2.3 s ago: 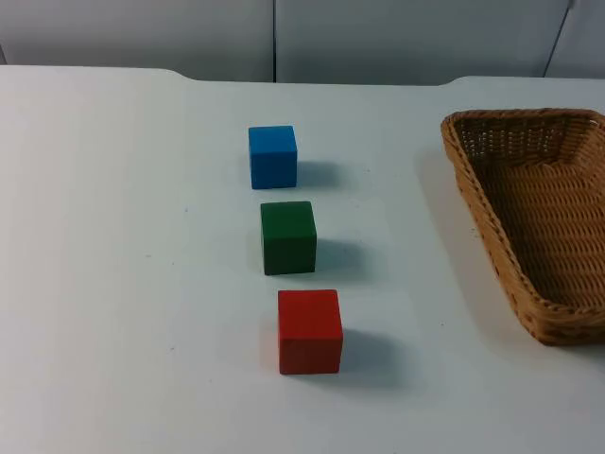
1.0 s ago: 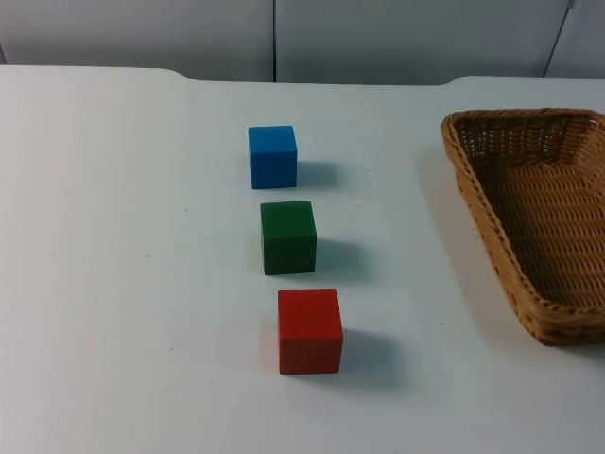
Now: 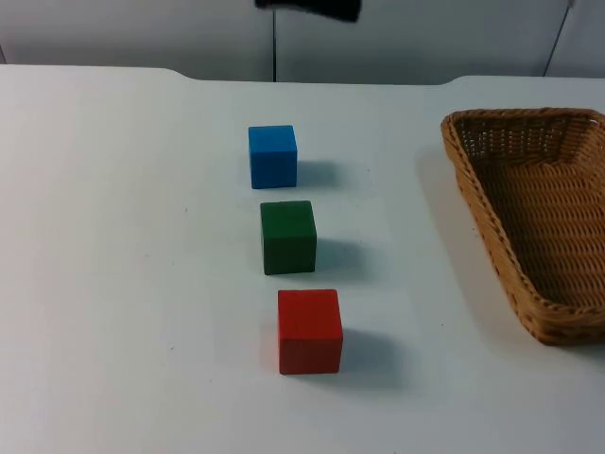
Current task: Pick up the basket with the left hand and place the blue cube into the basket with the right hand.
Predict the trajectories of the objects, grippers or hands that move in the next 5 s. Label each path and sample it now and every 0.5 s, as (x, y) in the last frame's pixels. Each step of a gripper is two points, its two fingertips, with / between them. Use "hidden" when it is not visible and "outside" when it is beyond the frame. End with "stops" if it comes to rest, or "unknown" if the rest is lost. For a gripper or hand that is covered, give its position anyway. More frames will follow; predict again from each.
wicker basket: (554, 223) (554, 223) (554, 223) (554, 223) (554, 223) (557, 231) (565, 250) (490, 174) (331, 136) (121, 179) (61, 233)
left gripper: outside outside outside (438, 237)/(541, 221) (464, 237)/(524, 225) (480, 236)/(511, 228) (482, 236)/(506, 232) (386, 144)/(412, 141) (209, 102)/(238, 101) (30, 121)/(61, 121) outside

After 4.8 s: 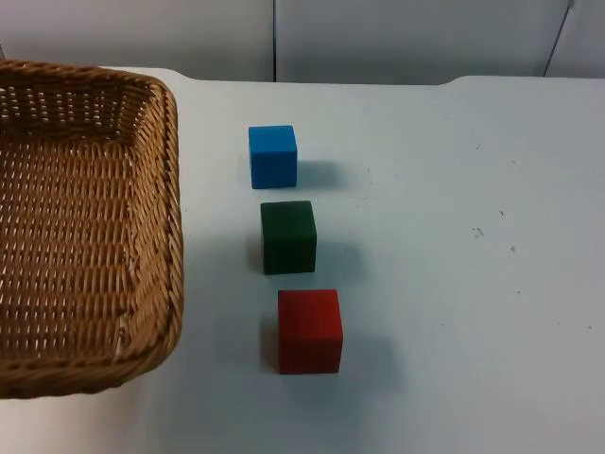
wicker basket: (62, 227) (60, 239) (60, 241) (62, 242) stops
blue cube: (273, 157) (273, 157) (273, 157) (273, 157) (273, 157) (273, 157) (273, 157) (273, 157) (283, 123) (296, 80) (214, 103)
right gripper: outside outside outside (225, 28)/(342, 36) (239, 84)/(343, 89) (240, 143)/(336, 149) (226, 158)/(318, 169) (228, 160)/(314, 170) (245, 125)/(317, 132) (268, 81)/(322, 83) (181, 109)/(244, 100)

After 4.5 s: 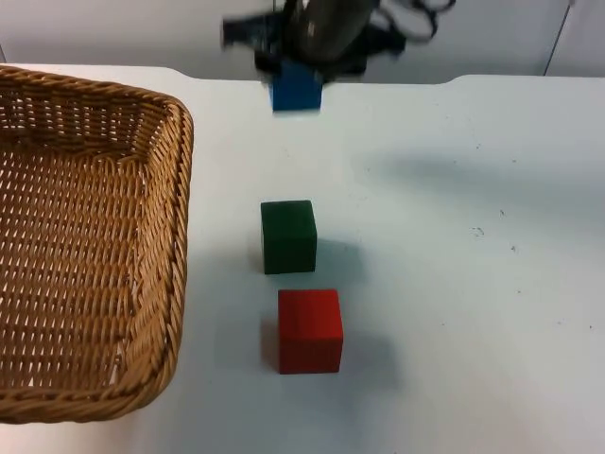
wicker basket: (65, 244) (66, 240) (67, 236) (67, 233) (69, 232) (67, 233) (68, 233) (74, 229) (61, 240) (57, 250) (53, 257)
blue cube: (296, 80) (214, 103) (131, 126) (68, 151) (82, 189) (84, 200) (89, 203) (113, 207) (104, 223) (97, 228) (88, 230)
right gripper: (268, 81)/(322, 83) (181, 109)/(244, 100) (95, 137)/(165, 117) (26, 166)/(104, 135) (22, 195)/(113, 159) outside outside outside outside outside outside

